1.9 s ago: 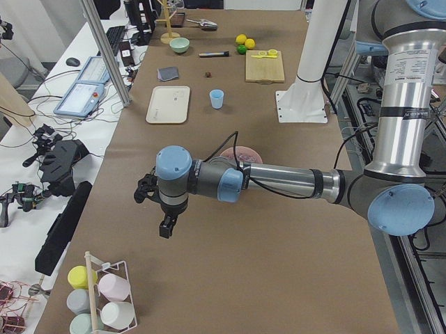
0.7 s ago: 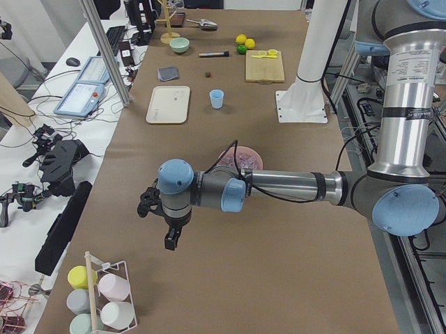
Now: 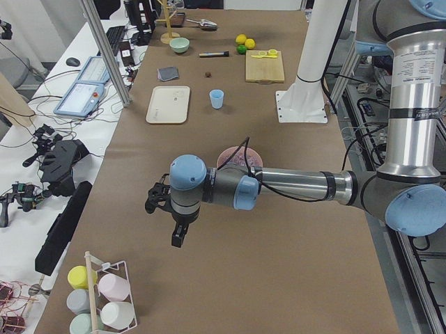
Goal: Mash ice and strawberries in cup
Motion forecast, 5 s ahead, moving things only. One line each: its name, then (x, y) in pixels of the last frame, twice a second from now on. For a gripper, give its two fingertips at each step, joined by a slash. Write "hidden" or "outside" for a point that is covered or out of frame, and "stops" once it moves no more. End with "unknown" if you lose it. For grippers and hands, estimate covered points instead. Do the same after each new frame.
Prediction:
robot's left gripper: (180, 243)/(189, 218) (180, 241)/(189, 216) (170, 228)/(179, 204) (176, 201)/(184, 179) (198, 178)/(205, 159) (216, 168)/(223, 151) (226, 162)/(233, 148) (230, 162)/(237, 150) (230, 165)/(237, 153) (233, 167)/(239, 156) (236, 171)/(242, 159)

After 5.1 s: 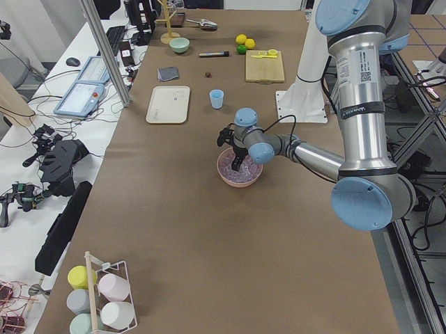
clear ice cube: (239, 168) (239, 168) (239, 168) (239, 168) (232, 154) (221, 133) (213, 115) (213, 106) (213, 97) (214, 93) (216, 95)
robot's left gripper: (237, 171)/(243, 160) (238, 171)/(244, 160) (239, 171)/(244, 162) (242, 171)/(244, 166) (239, 165)/(242, 160) (226, 148)/(229, 143) (211, 112)/(213, 106) (211, 94)/(213, 89) (214, 89)/(215, 84) (212, 93)/(214, 88) (215, 94)/(217, 89)

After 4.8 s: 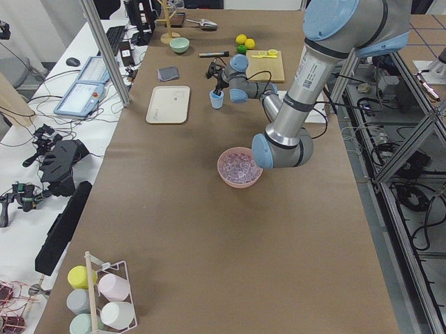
robot's left gripper: (215, 94)/(216, 89) (214, 97)/(217, 86) (209, 100)/(213, 87) (209, 115)/(214, 102) (226, 145)/(229, 131) (231, 163)/(232, 149) (236, 168)/(235, 155) (239, 173)/(238, 160) (241, 176)/(240, 163) (243, 178)/(242, 167) (243, 180)/(243, 169)

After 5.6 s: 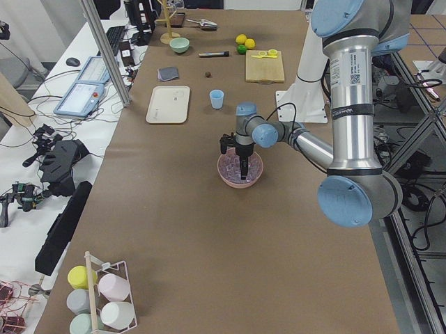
clear ice cube: (242, 176) (241, 175) (236, 167) (231, 157) (219, 124) (207, 93) (211, 92) (215, 90) (218, 90) (217, 94) hidden
robot's left gripper: (243, 180)/(243, 172) (242, 179)/(242, 174) (238, 176)/(238, 172) (231, 157)/(232, 153) (216, 119)/(216, 115) (207, 95)/(208, 91) (208, 94)/(208, 90) (218, 91)/(218, 88) (219, 93)/(220, 89) (217, 94)/(218, 90) (212, 97)/(215, 85)

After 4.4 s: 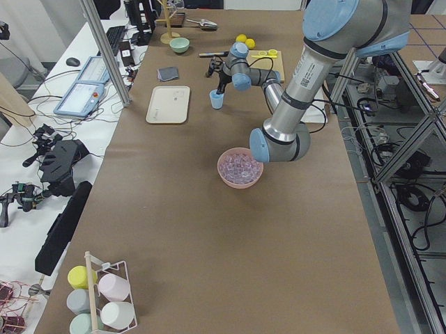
robot's left gripper: (217, 94)/(218, 90) (214, 96)/(216, 84) (208, 102)/(213, 90) (215, 119)/(222, 109) (225, 149)/(232, 137) (229, 164)/(236, 151) (230, 171)/(236, 159) (232, 176)/(238, 164) (236, 177)/(242, 165) (240, 177)/(245, 167) (241, 176)/(245, 168)

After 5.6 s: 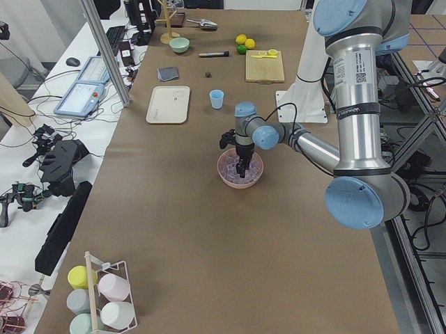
clear ice cube: (241, 174) (241, 174) (241, 173) (242, 173) (233, 151) (221, 121) (212, 98) (216, 96) hidden hidden hidden
robot's left gripper: (242, 178)/(247, 170) (243, 179)/(247, 171) (244, 178)/(247, 172) (243, 174)/(245, 171) (235, 162)/(237, 159) (217, 122)/(218, 118) (211, 99)/(213, 95) (217, 95)/(218, 92) (219, 94)/(220, 91) (218, 94)/(219, 91) (214, 97)/(219, 85)

